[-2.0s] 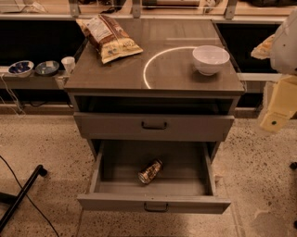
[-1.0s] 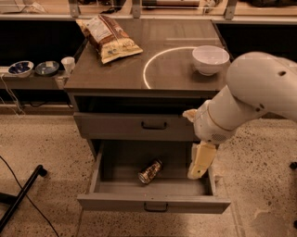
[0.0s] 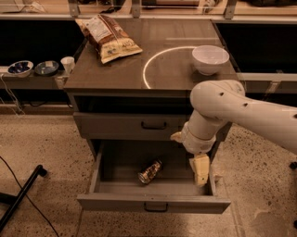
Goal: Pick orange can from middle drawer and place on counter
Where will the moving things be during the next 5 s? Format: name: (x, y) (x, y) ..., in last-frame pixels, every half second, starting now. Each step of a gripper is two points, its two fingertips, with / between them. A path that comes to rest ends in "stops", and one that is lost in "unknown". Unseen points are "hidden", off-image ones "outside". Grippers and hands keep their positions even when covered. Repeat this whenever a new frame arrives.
robot gripper with yellow fingers: (171, 137)/(200, 186) (168, 140)/(200, 186) (161, 141)/(190, 182) (160, 142)/(189, 184) (158, 144)/(187, 185) (156, 145)/(184, 186) (149, 148)/(174, 185) (148, 152)/(168, 184) (148, 154)/(164, 184) (146, 162)/(158, 184) (145, 165)/(155, 183)

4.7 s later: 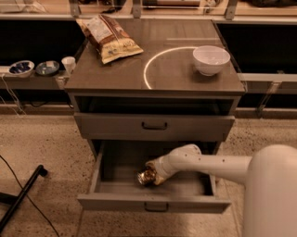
orange can: (150, 175) (149, 174) (150, 174) (155, 175) (155, 177) (157, 169) (161, 149) (163, 118) (158, 91) (153, 72) (145, 69)
robot gripper with yellow fingers: (146, 165)/(155, 184) (145, 165)/(154, 182) (146, 165)/(155, 183) (151, 165)/(162, 182) (150, 167)/(163, 183) (153, 157)/(166, 176) (156, 136)/(171, 157) (157, 106)/(174, 126) (152, 78)/(170, 100) (146, 58)/(165, 81) (139, 55)/(157, 79)

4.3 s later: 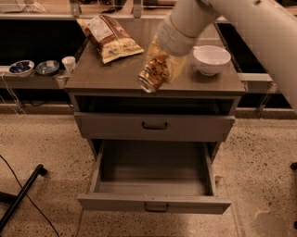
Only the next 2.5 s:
orange can: (155, 73) (148, 70) (141, 67) (136, 65) (138, 66) (140, 68)
robot gripper with yellow fingers: (148, 59)/(168, 82) (142, 56)/(159, 80) (135, 53)/(151, 78) (132, 50)/(146, 77) (135, 45)/(146, 78) (139, 41)/(147, 79)

